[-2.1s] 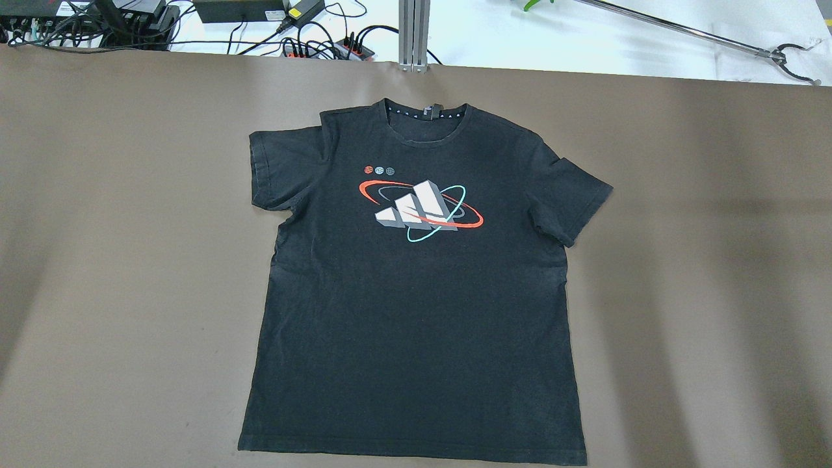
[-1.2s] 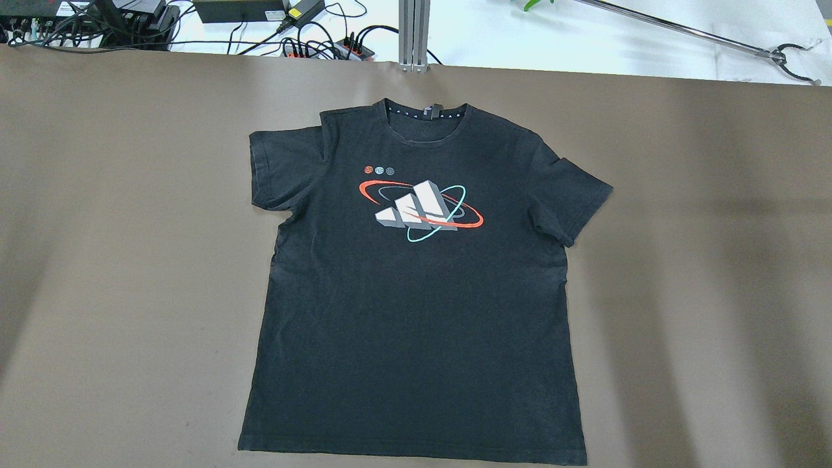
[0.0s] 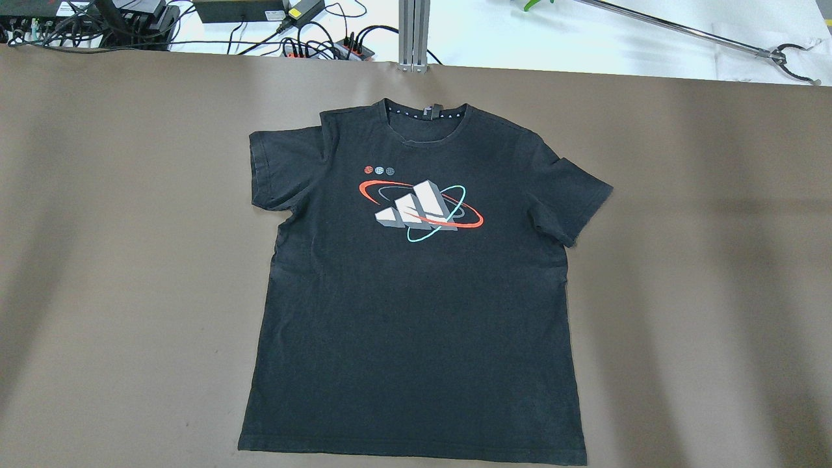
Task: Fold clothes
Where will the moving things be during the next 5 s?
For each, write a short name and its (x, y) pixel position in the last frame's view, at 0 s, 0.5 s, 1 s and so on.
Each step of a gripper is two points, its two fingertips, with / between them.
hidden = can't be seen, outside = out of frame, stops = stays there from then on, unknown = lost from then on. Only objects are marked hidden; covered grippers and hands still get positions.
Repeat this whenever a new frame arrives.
robot's left gripper: outside outside outside (92, 74)/(132, 86) (191, 108)/(227, 113) (233, 131)/(268, 135) (240, 141)/(269, 144) (256, 140)/(266, 141) (264, 131)/(265, 131) (293, 126)/(294, 126) (378, 141)/(379, 141)
robot's right gripper: outside outside (784, 159)/outside (648, 160)/(691, 148) (600, 165)/(640, 158) (592, 167)/(633, 160) stops

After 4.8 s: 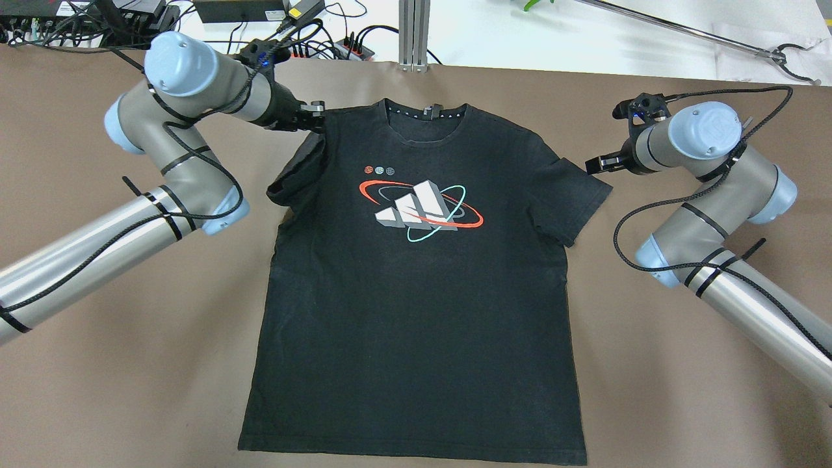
robot's left gripper: (336, 131)/(337, 131) (396, 157)/(398, 157) (392, 152)/(418, 147) (384, 149)/(426, 141) (383, 149)/(424, 142) (381, 149)/(422, 142) (379, 148)/(420, 141) (350, 143)/(390, 139) (341, 140)/(381, 137) (348, 137)/(388, 132) (358, 173)/(397, 162)
robot's right gripper: (594, 169)/(634, 161) (594, 170)/(634, 162) (591, 173)/(631, 165) (596, 181)/(633, 178) (593, 190)/(621, 190) (598, 190)/(603, 190) (586, 179)/(591, 179) (530, 160)/(536, 161) (473, 168)/(480, 169) (450, 170)/(488, 175) (482, 205)/(526, 212)

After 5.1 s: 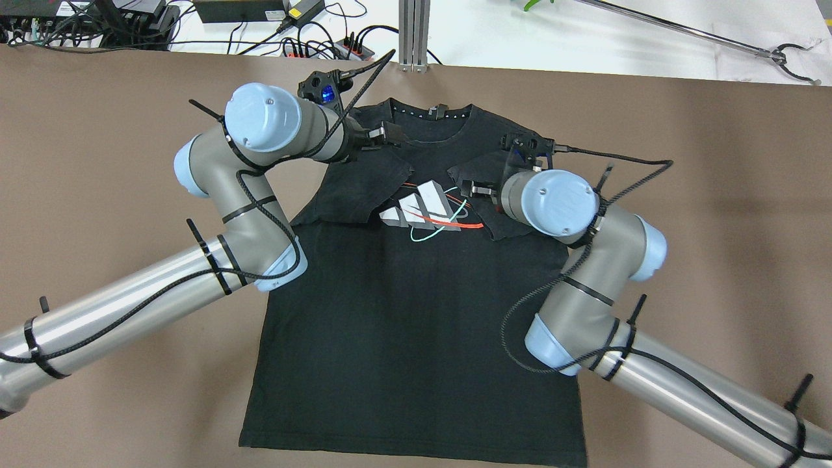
robot's left gripper: (354, 197)/(394, 186) (318, 290)/(354, 272) (280, 369)/(317, 350) (251, 408)/(290, 393) (231, 431)/(271, 418) (229, 443)/(270, 431) (235, 438)/(269, 428) (246, 434)/(262, 430) (251, 432)/(258, 430) (257, 431)/(258, 430) (258, 431)/(259, 430)
robot's right gripper: (490, 221)/(532, 232) (481, 300)/(520, 323) (521, 378)/(556, 401) (555, 390)/(591, 414) (556, 390)/(593, 414) (556, 390)/(593, 414) (556, 391)/(593, 414) (555, 390)/(592, 414) (555, 391)/(592, 414) (561, 416)/(598, 437) (567, 430)/(601, 449)

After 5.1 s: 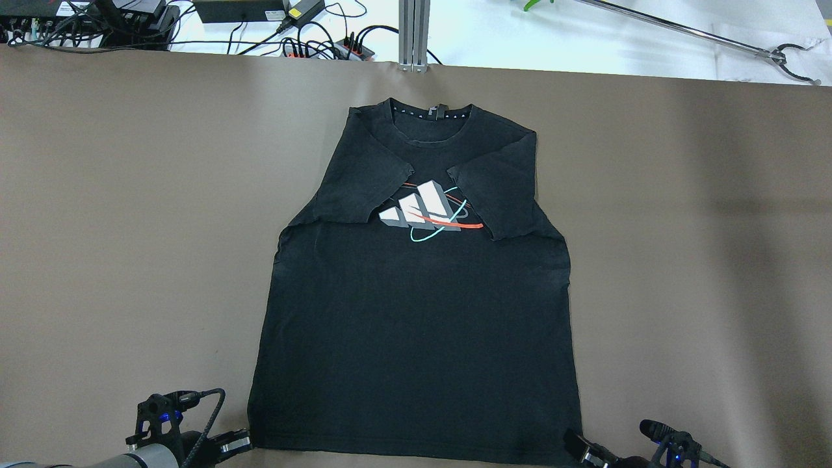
black printed t-shirt: (420, 295) (420, 295) (420, 295) (422, 295) (425, 292) (427, 285) (419, 297) (411, 310) (401, 308) (392, 290) (392, 285)
metal reacher claw tool: (709, 35) (709, 35) (709, 35) (772, 21) (737, 5) (665, 4) (656, 6) (647, 8) stops
robot's left gripper: (258, 431)/(259, 430) (257, 431)/(259, 431) (259, 430)/(260, 430) (267, 423)/(269, 423) (282, 360)/(284, 359) (274, 374)/(275, 374) outside (264, 355)/(266, 355) (235, 224)/(236, 223) (254, 168)/(256, 168) (275, 164)/(276, 164)
robot's right gripper: (567, 434)/(598, 451) (561, 453)/(586, 466) (569, 459)/(573, 462) (565, 448)/(566, 449) (566, 385)/(568, 386) (565, 421)/(566, 421) outside (568, 425)/(570, 426) (588, 295)/(589, 296) (576, 259)/(578, 259) (571, 254)/(574, 255)

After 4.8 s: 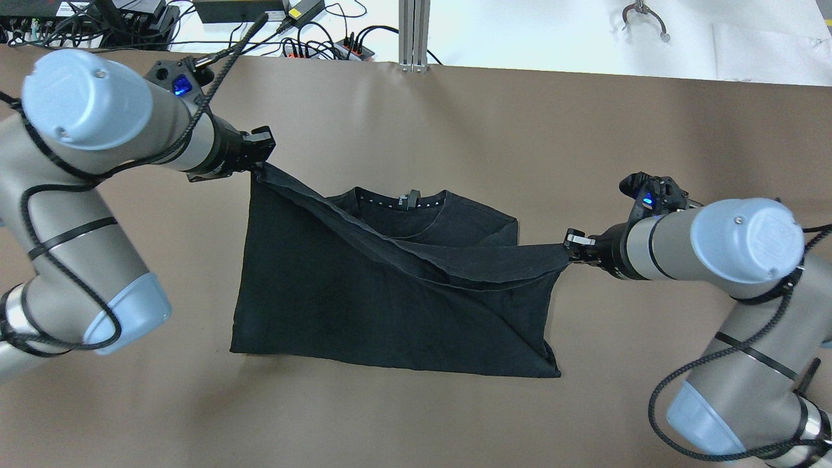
black printed t-shirt: (391, 286) (394, 284) (396, 282) (399, 280) (399, 279) (400, 279) (398, 276) (382, 258) (382, 238) (386, 230) (385, 229)
robot's left gripper: (268, 162)/(269, 161) (276, 169)/(280, 168) (235, 215)/(277, 209) (213, 311)/(254, 313) (228, 345)/(262, 347) (255, 356)/(268, 357) (241, 311)/(242, 311) (234, 211)/(234, 211) (292, 133)/(292, 133) (267, 116)/(279, 118) (218, 127)/(256, 134)
robot's right gripper: (570, 254)/(571, 255) (552, 246)/(567, 250) (519, 253)/(566, 261) (506, 278)/(553, 283) (500, 283)/(548, 287) (500, 283)/(548, 287) (502, 284)/(549, 288) (500, 287)/(547, 291) (496, 290)/(543, 294) (495, 293)/(542, 297) (476, 272)/(515, 285)

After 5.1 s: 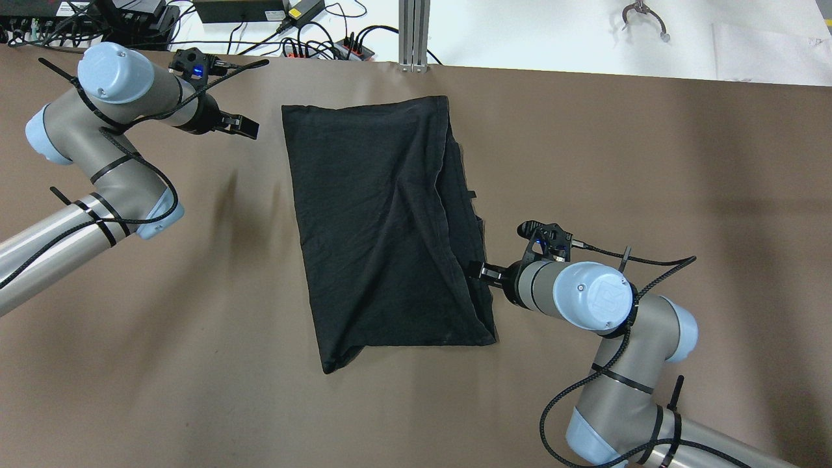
black printed t-shirt: (385, 229) (385, 229) (385, 229) (385, 229) (389, 243) (397, 264) (411, 281) (417, 288) stops
robot's left gripper: (216, 128)/(254, 136) (214, 134)/(251, 141) (211, 136)/(249, 143) (210, 137)/(248, 144) (211, 138)/(249, 145) (210, 139)/(248, 146) (209, 140)/(247, 147) (208, 143)/(245, 149) (212, 148)/(249, 156) stops
robot's right gripper: (474, 266)/(510, 281) (468, 254)/(498, 272) (463, 270)/(481, 281) (467, 274)/(475, 279) (465, 279)/(468, 281) (466, 328)/(469, 329) (494, 347)/(497, 348) (487, 342)/(506, 347) (462, 348)/(505, 363) (464, 353)/(497, 368) (471, 356)/(490, 364)

